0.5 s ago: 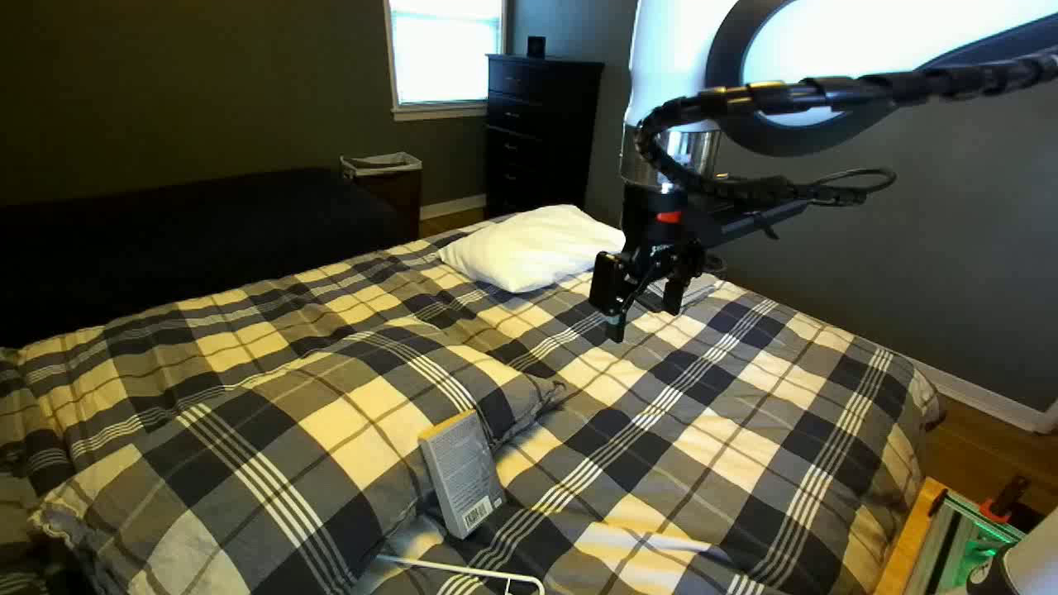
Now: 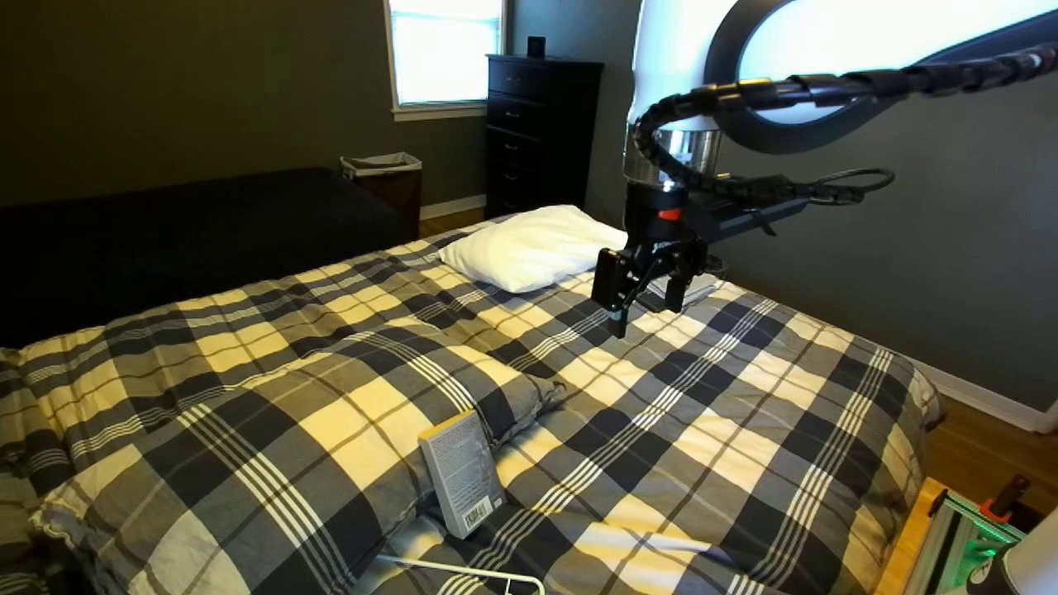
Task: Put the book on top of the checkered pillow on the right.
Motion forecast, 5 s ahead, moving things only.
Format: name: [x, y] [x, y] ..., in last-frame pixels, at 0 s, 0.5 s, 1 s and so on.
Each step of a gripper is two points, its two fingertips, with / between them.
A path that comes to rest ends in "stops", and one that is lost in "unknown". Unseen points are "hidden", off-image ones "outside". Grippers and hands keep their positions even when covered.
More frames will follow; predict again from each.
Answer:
gripper: [670, 308]/[620, 332] [661, 303]/[613, 317] [586, 314]/[546, 319] [540, 343]/[510, 347] [565, 363]/[552, 360] [557, 363]/[543, 362] [567, 386]/[561, 387] [518, 400]/[515, 405] [487, 418]/[485, 427] [467, 428]/[468, 438] [457, 441]/[458, 445]

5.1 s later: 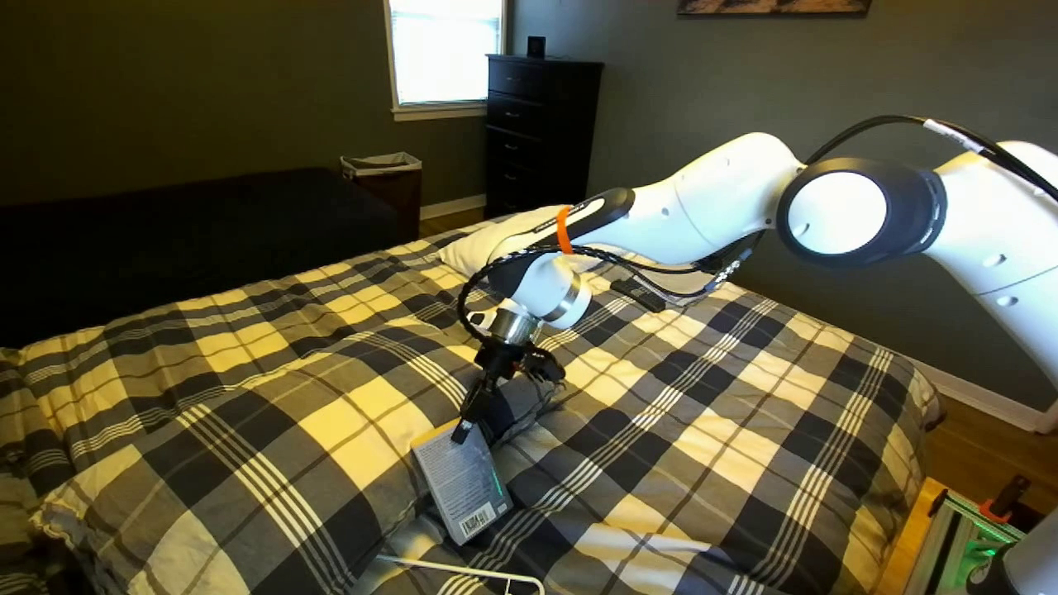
gray paperback book: [461, 481] [465, 411] [469, 342] [473, 306] [448, 283] [428, 278] [409, 295] [373, 322] [375, 340] [386, 356] [387, 357]
gripper: [458, 440]/[459, 443] [469, 333]/[470, 332] [499, 295]/[500, 293] [495, 286]/[494, 280] [477, 255]/[475, 245] [455, 266]/[452, 256] [439, 283]/[438, 272] [401, 310]/[399, 298] [410, 323]/[401, 301] [441, 314]/[416, 287] [443, 290]/[412, 272]

